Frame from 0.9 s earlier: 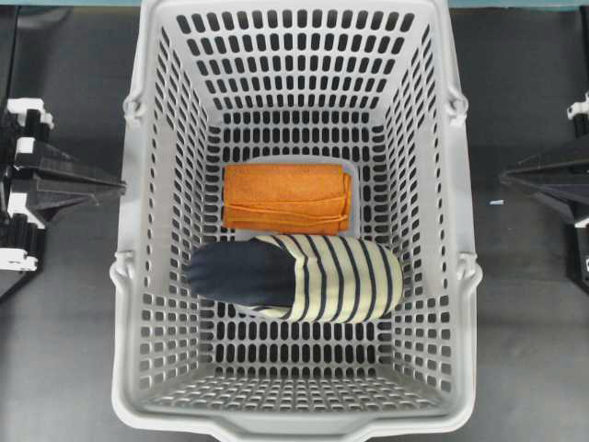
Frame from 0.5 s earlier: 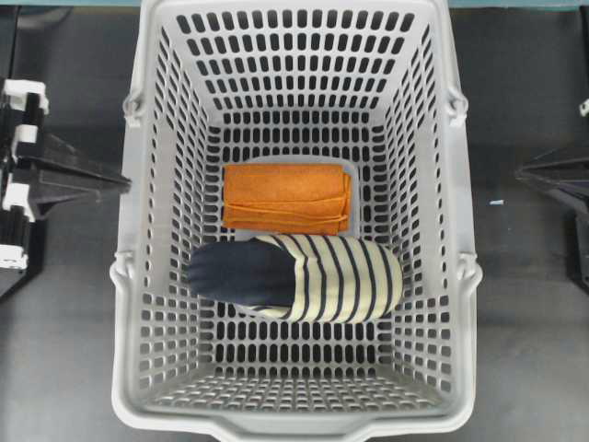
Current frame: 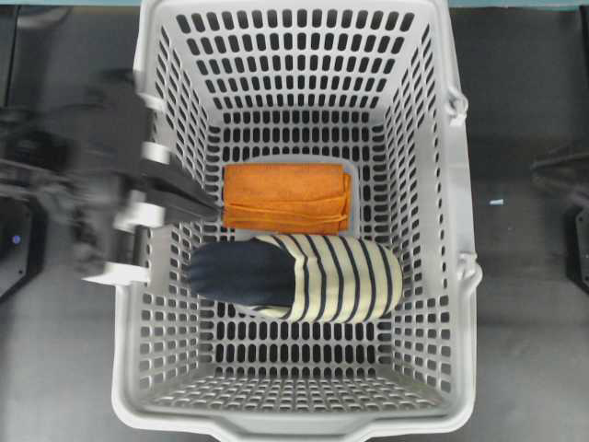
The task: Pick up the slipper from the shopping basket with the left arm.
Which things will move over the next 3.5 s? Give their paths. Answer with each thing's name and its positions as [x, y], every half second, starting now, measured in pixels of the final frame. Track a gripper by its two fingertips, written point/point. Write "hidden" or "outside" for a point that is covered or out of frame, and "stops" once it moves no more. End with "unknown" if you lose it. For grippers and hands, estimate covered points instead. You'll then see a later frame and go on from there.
striped slipper with navy insole: [296, 277] [296, 277] [296, 277] [294, 272] [292, 267] [288, 260] stops
left gripper: [221, 210]/[219, 217] [282, 212]/[267, 279] [291, 235]/[289, 306] [291, 233]/[289, 296] [291, 231]/[288, 285] [293, 224]/[289, 274] stops
right gripper: [532, 165]/[534, 179] [533, 143]/[541, 205] [533, 147]/[542, 210] stops

